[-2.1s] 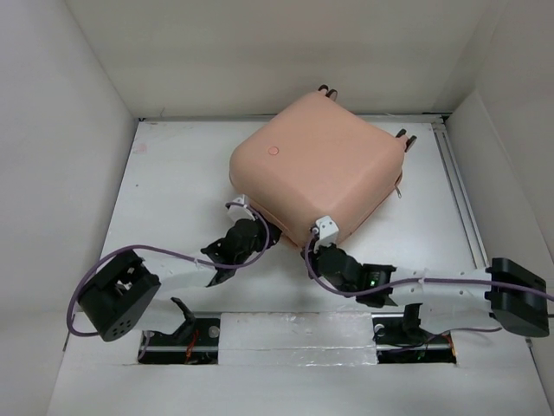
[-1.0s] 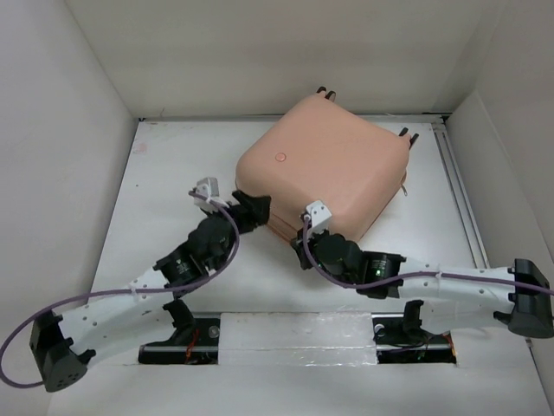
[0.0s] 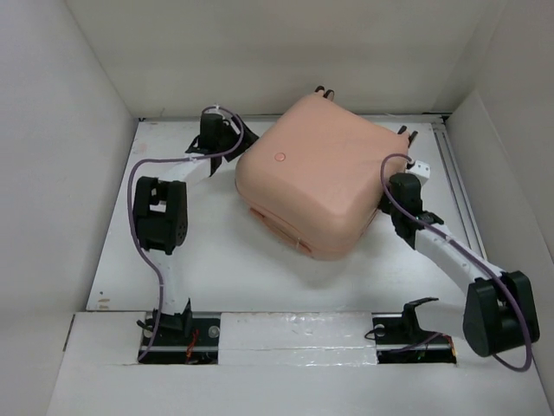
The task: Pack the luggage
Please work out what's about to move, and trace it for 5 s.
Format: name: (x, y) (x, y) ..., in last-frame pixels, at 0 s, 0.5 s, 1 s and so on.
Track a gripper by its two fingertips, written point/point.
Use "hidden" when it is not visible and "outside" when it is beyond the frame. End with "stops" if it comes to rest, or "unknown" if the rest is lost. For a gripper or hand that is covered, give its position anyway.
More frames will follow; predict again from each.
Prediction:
pink hard-shell suitcase: (322, 172) (296, 167) (299, 167) (299, 167) (299, 167) (299, 167) (299, 167) (299, 166) (299, 166) (305, 170) (309, 172)
robot's left gripper: (244, 150)/(259, 139) (214, 196)/(227, 184) (227, 216)/(244, 206) (234, 218)/(241, 214) (245, 228)/(251, 227) (251, 232)/(257, 231) (252, 232)/(257, 231) (252, 231)/(258, 230) (253, 230)/(258, 229) (255, 235)/(259, 234) (268, 252)/(273, 251)
robot's right gripper: (386, 197)/(386, 197) (359, 155)/(359, 155) (354, 128)/(360, 128) (358, 219)/(360, 218) (351, 221)/(359, 220) (352, 219)/(356, 218) (354, 207)/(360, 205) (351, 217)/(360, 214) (349, 215)/(350, 214) (333, 229)/(333, 229) (297, 252)/(297, 252)

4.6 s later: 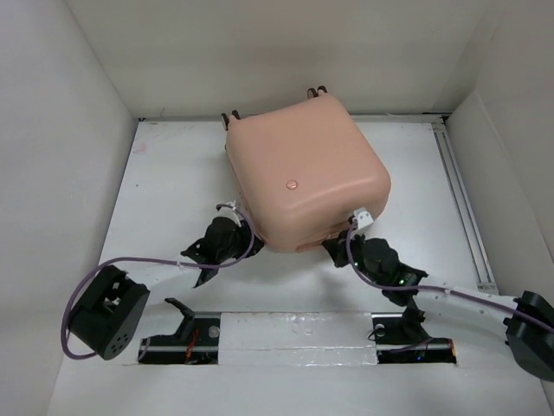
pink hard-shell suitcase: (306, 172) (311, 172) (314, 176) (319, 182) (318, 182) (317, 185) (277, 168) (282, 183) (271, 163) (274, 176) (271, 159)
robot's left gripper: (258, 243)/(263, 242) (269, 252)/(274, 251) (243, 232)/(263, 224) (220, 139)/(234, 118) (245, 137)/(252, 118) (237, 141)/(237, 128) (195, 180)/(195, 167) (188, 180)/(192, 166) (188, 184)/(193, 170) (176, 185)/(180, 171) (179, 187)/(183, 173)
robot's right gripper: (321, 243)/(321, 243) (281, 254)/(281, 254) (296, 260)/(296, 260) (302, 271)/(302, 271) (303, 272)/(303, 272) (313, 268)/(313, 268) (338, 221)/(338, 221) (327, 254)/(327, 254) (339, 203)/(339, 203) (313, 246)/(313, 246) (307, 249)/(307, 249)

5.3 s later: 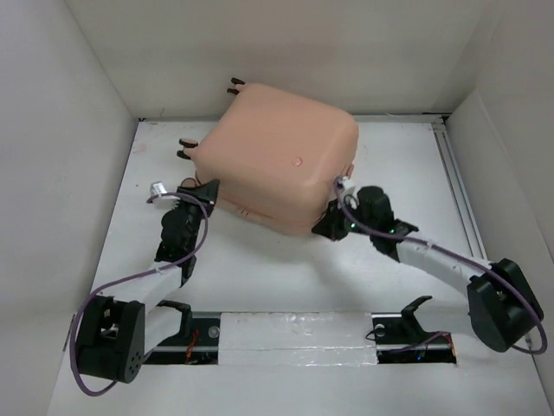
pink hard-shell suitcase: (275, 158) (290, 157) (290, 157) (290, 157) (290, 157) (290, 157) (290, 157) (290, 157) (288, 156) stops
robot's left gripper: (213, 185)/(215, 180) (244, 186)/(250, 183) (219, 155)/(224, 153) (218, 160)/(226, 156) (221, 159)/(229, 158) (191, 177)/(209, 154) (190, 171)/(199, 146) (206, 157)/(208, 142) (206, 156)/(208, 141) (200, 157)/(202, 142) (200, 159)/(202, 143)
robot's right gripper: (312, 226)/(312, 226) (340, 222)/(340, 222) (340, 223)/(340, 223) (340, 223)/(340, 223) (339, 223)/(339, 223) (337, 225)/(337, 225) (337, 225)/(337, 225) (329, 224)/(335, 221) (330, 220)/(338, 217) (322, 222)/(330, 219) (319, 223)/(329, 220)

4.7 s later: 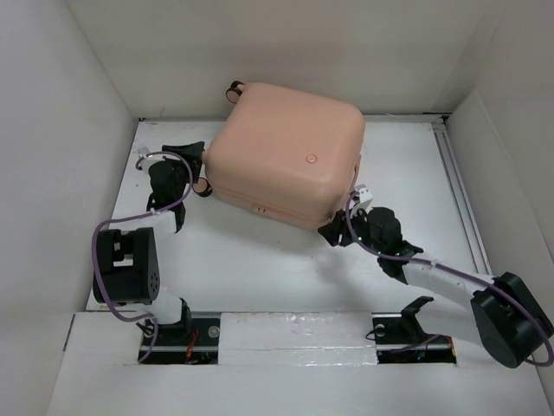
pink hard-shell suitcase: (285, 156) (285, 156) (285, 156) (283, 160) (283, 162) (293, 154) (294, 154) (303, 158) (310, 161) (312, 159) (315, 170)
robot's left gripper: (200, 158)/(202, 143) (200, 158)/(202, 142) (199, 157)/(202, 141) (200, 157)/(202, 142) (192, 155)/(194, 141) (211, 171)/(216, 158) (207, 173)/(211, 160) (225, 179)/(230, 166) (233, 187)/(238, 174) (266, 197)/(267, 196) (235, 168)/(251, 154)
robot's right gripper: (318, 228)/(327, 224) (321, 221)/(331, 218) (322, 219)/(334, 216) (325, 221)/(325, 221) (297, 240)/(297, 240) (343, 214)/(343, 214) (330, 215)/(330, 215) (315, 222)/(315, 222) (275, 223)/(275, 223) (251, 217)/(251, 217) (290, 246)/(290, 246)

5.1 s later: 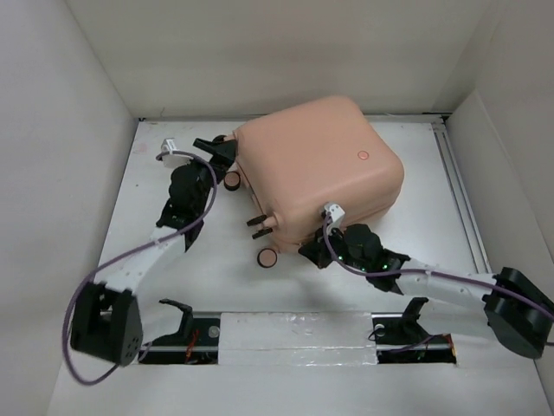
pink hard-shell suitcase: (316, 172) (316, 173) (317, 174) (307, 171) (282, 165) (292, 158) (307, 150) (315, 150) stops
robot's left gripper: (219, 160)/(234, 141) (215, 158)/(224, 137) (223, 148)/(227, 135) (214, 156)/(217, 145) (201, 194)/(205, 185) (202, 193)/(206, 183) (256, 195)/(263, 189) (285, 208)/(292, 204) (276, 204)/(284, 199) (249, 199)/(259, 195) (260, 239)/(271, 239)
robot's right gripper: (297, 250)/(297, 250) (304, 255)/(304, 255) (304, 255)/(304, 255) (312, 246)/(312, 246) (318, 229)/(318, 229) (311, 228)/(311, 228) (341, 205)/(341, 205) (292, 222)/(292, 222) (267, 221)/(269, 220) (270, 247)/(284, 237) (283, 243)/(301, 232)

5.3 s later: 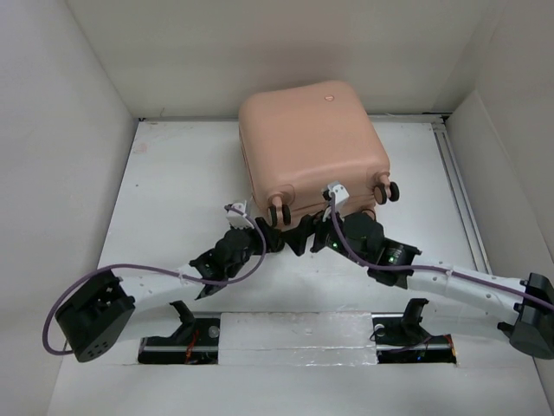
robot's left gripper: (265, 230)/(279, 229) (267, 220)/(281, 218) (276, 218)/(281, 218) (275, 217)/(278, 217) (274, 218)/(277, 218) (272, 217)/(274, 217) (271, 217)/(273, 216) (270, 217)/(273, 216) (268, 216)/(271, 216) (237, 210)/(240, 209) (268, 219)/(282, 221)
robot's right gripper: (281, 232)/(300, 221) (285, 226)/(302, 217) (286, 233)/(300, 224) (268, 217)/(289, 208) (272, 201)/(282, 199) (269, 207)/(291, 201) (267, 206)/(280, 203) (266, 215)/(281, 212) (278, 218)/(293, 215) (296, 222)/(310, 218) (297, 222)/(310, 218)

